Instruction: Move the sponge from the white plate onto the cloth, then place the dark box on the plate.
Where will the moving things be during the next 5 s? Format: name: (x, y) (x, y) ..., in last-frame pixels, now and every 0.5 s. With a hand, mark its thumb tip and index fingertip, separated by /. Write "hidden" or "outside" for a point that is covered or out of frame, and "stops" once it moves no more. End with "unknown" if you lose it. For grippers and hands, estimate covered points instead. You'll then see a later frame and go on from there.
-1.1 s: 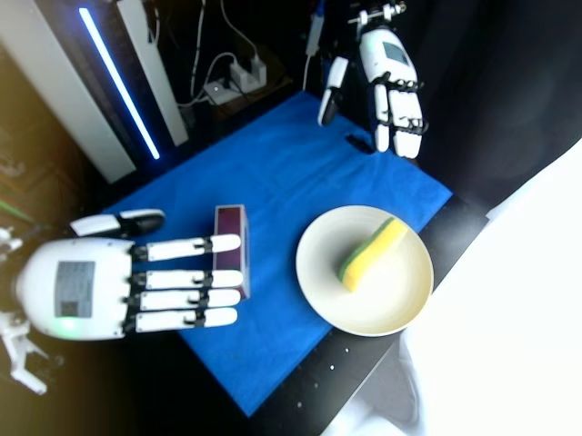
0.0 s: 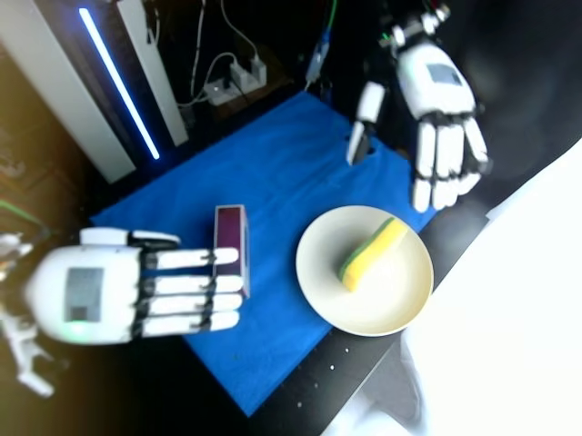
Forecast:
yellow and green sponge: (373, 253) (376, 253) (380, 253) (360, 186) (317, 130) (296, 135) stops
dark purple box: (232, 253) (234, 251) (236, 250) (236, 250) (236, 250) (236, 250) (236, 250) (236, 250) (236, 247) (236, 242) (264, 217)
left robot hand: (179, 242)/(237, 255) (186, 237)/(244, 248) (187, 235)/(246, 249) (174, 208)/(239, 220) (168, 202)/(237, 214) (172, 212)/(248, 223) (190, 223)/(266, 226) (208, 233)/(285, 228) (218, 237)/(283, 231) (220, 235)/(261, 232) (241, 202)/(285, 200)
right robot hand: (352, 163)/(420, 211) (365, 200)/(415, 238) (374, 226)/(407, 246) (356, 163)/(386, 174) (312, 107)/(339, 133) (288, 113)/(320, 159) (286, 109)/(325, 153) (283, 106)/(330, 147) (282, 105)/(333, 146) stops

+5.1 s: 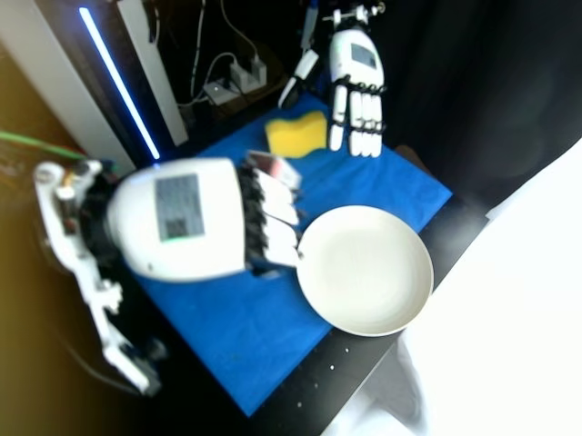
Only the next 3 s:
dark purple box: (267, 214) (307, 236) (346, 257) hidden hidden hidden (356, 254)
left robot hand: (244, 198)/(288, 196) (285, 218)/(328, 215) (327, 237)/(368, 234) (352, 238)/(408, 235) (339, 224)/(412, 224) (226, 198)/(276, 217) (112, 173)/(140, 210)
right robot hand: (280, 107)/(335, 150) (279, 110)/(330, 153) (277, 113)/(326, 156) (275, 114)/(323, 158) (273, 110)/(325, 152) (276, 88)/(347, 115) (278, 65)/(368, 78)

